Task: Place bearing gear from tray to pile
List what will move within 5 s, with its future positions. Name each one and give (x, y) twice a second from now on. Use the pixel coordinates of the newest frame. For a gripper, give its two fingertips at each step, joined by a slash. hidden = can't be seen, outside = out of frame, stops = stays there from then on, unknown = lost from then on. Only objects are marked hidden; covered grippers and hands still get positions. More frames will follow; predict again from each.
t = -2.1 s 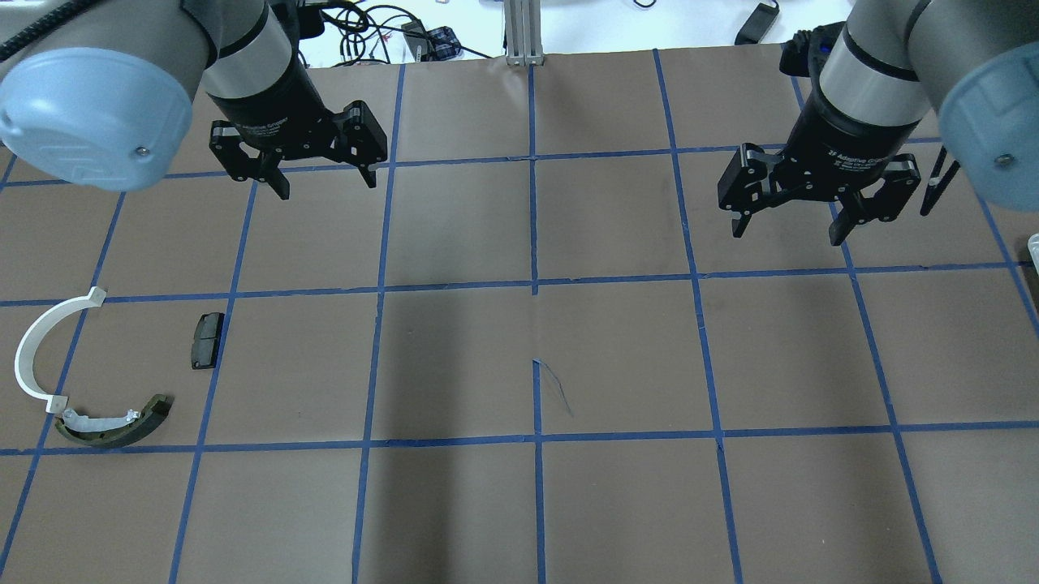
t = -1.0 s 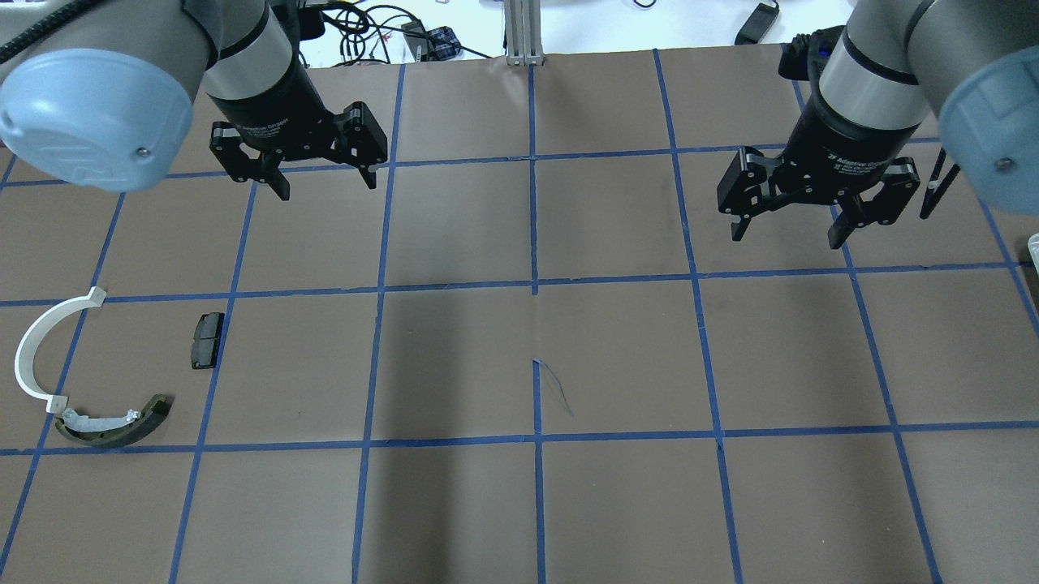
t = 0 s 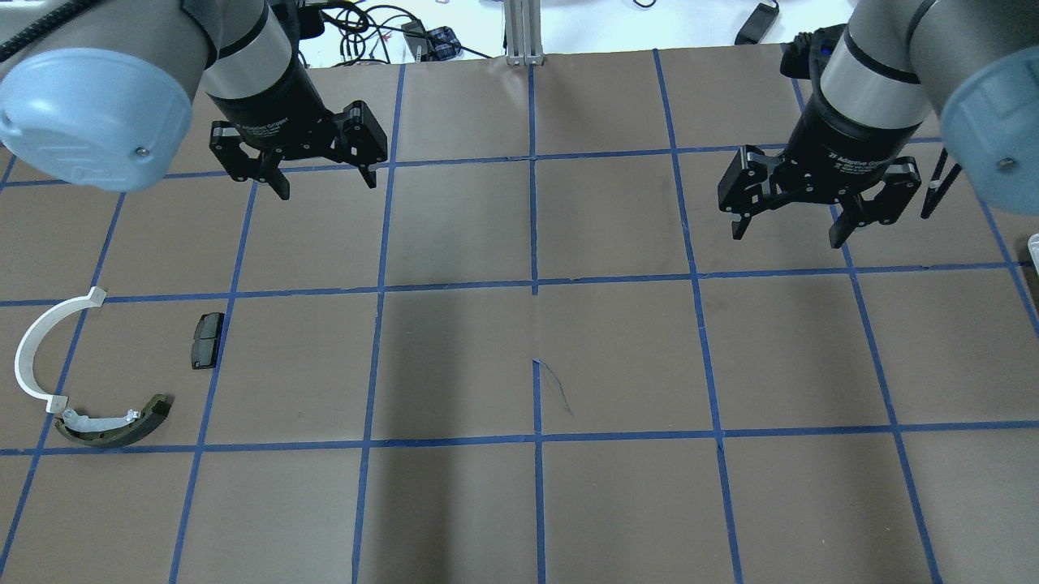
robot's right gripper: (739, 234)/(829, 242) (738, 234)/(828, 243) (763, 229)/(853, 240) (911, 210)/(1004, 230) (1037, 216)/outside outside outside outside outside outside outside

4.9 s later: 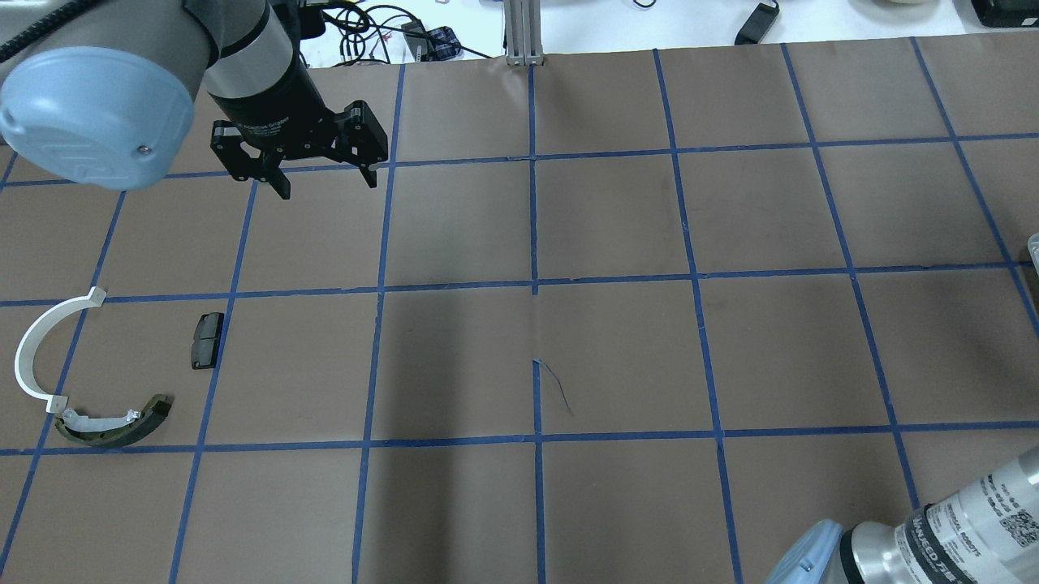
small black bearing gear: hidden hidden hidden hidden hidden hidden (570, 255) (522, 295) (503, 317) stops
robot's right gripper: outside outside outside outside (886, 164)/(903, 169) (702, 181)/(717, 188) (592, 229)/(605, 238) (514, 287)/(526, 297) (499, 311)/(510, 320) (494, 308)/(517, 325) (515, 244)/(563, 279)

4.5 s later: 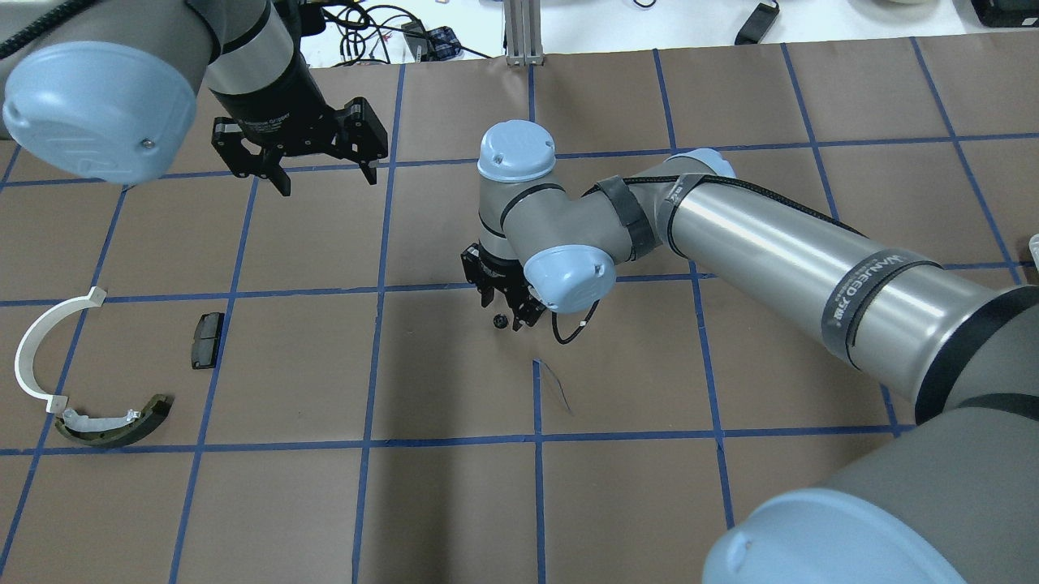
small black bearing gear: (500, 321) (500, 321) (500, 321) (500, 321) (500, 321) (500, 321) (500, 321) (499, 315) (458, 294) (350, 271) (239, 273)
robot's left gripper: (292, 189)/(370, 178) (300, 199)/(377, 188) (349, 230)/(420, 223) (422, 265)/(485, 259) (459, 294)/(517, 289) (469, 313)/(525, 308) (475, 322)/(523, 318) (489, 321)/(507, 320) (473, 298)/(493, 296) (347, 270)/(368, 268) (217, 282)/(236, 281)
robot's right gripper: (493, 306)/(518, 325) (518, 240)/(567, 275) (677, 187)/(737, 216) (849, 194)/(922, 209) (1019, 235)/outside outside outside outside outside outside outside

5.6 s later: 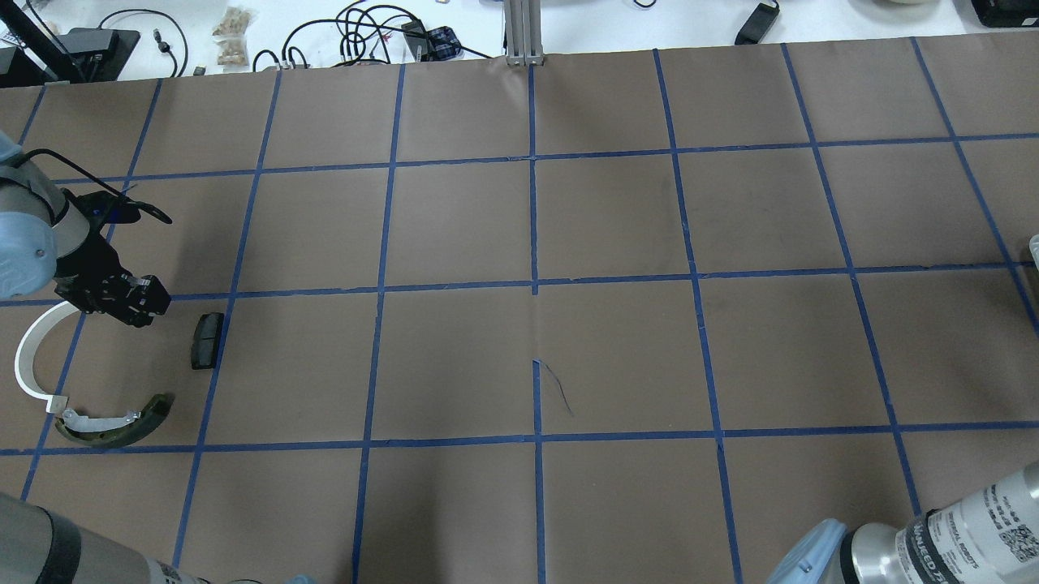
small black bearing gear: (135, 320) (146, 332) (156, 344) stops
small black bearing gear: hidden hidden hidden hidden (863, 240) (678, 258) (576, 291) (537, 312) (520, 326) (504, 339) (498, 344)
robot's left gripper: (136, 321)/(154, 321) (122, 325)/(159, 326) (104, 296)/(162, 299) (156, 216)/(222, 215) (196, 156)/(273, 150) (229, 155)/(310, 149) (231, 157)/(312, 151) (230, 157)/(311, 151) (231, 158)/(312, 151) (248, 171)/(327, 164) (349, 232)/(417, 225)
robot's right gripper: outside outside outside (994, 261)/(1012, 264) (834, 235)/(850, 241) (673, 255)/(688, 263) (558, 290)/(571, 300) (501, 333)/(514, 342) (495, 334)/(509, 344) (512, 272)/(557, 303) (647, 222)/(710, 250)

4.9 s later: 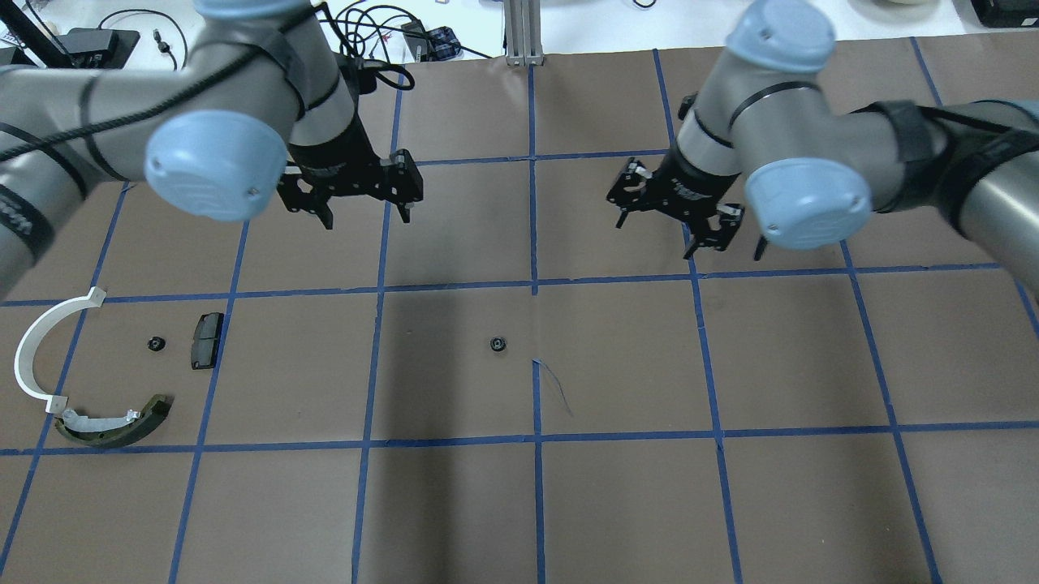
small black bearing gear: (498, 344) (498, 344) (498, 344) (498, 344) (498, 344) (498, 344) (464, 314) (344, 287) (206, 285) (165, 311) (143, 334)
robot's left gripper: (334, 223)/(404, 217) (421, 287)/(481, 279) (463, 327)/(521, 321) (474, 350)/(531, 346) (475, 345)/(530, 341) (486, 345)/(507, 345) (469, 325)/(488, 324) (346, 268)/(366, 267) (202, 286)/(222, 285) (135, 330)/(153, 331) (127, 334)/(145, 336)
robot's right gripper: (623, 225)/(684, 253) (780, 240)/(857, 257) (852, 259)/(948, 273) (782, 226)/(874, 238) (736, 218)/(827, 228) (741, 218)/(834, 228) stops

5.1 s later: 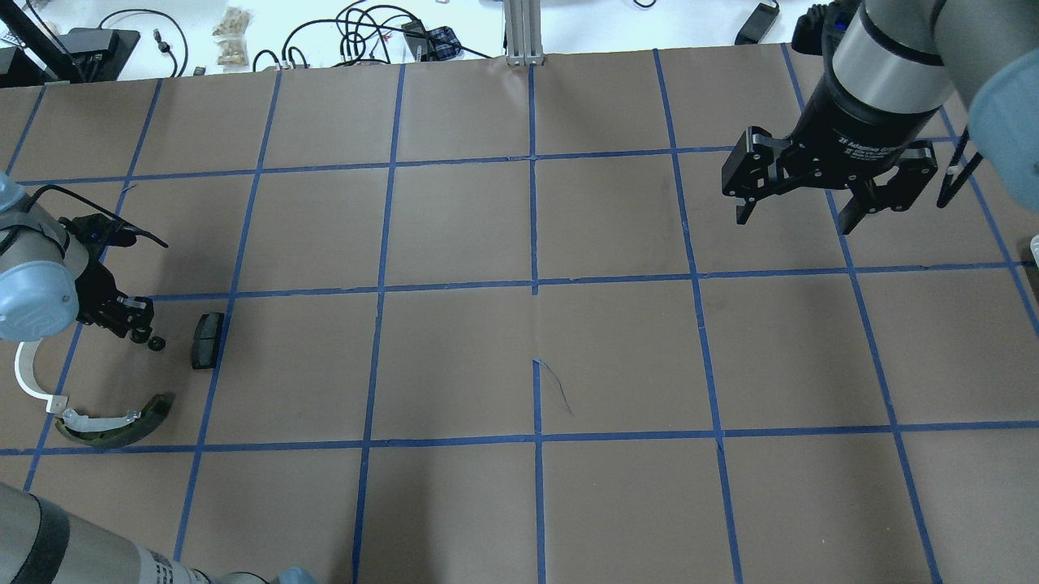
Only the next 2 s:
robot's left gripper: (125, 333)/(146, 335) (93, 315)/(149, 320) (59, 244)/(125, 249) (126, 168)/(212, 165) (218, 195)/(306, 191)

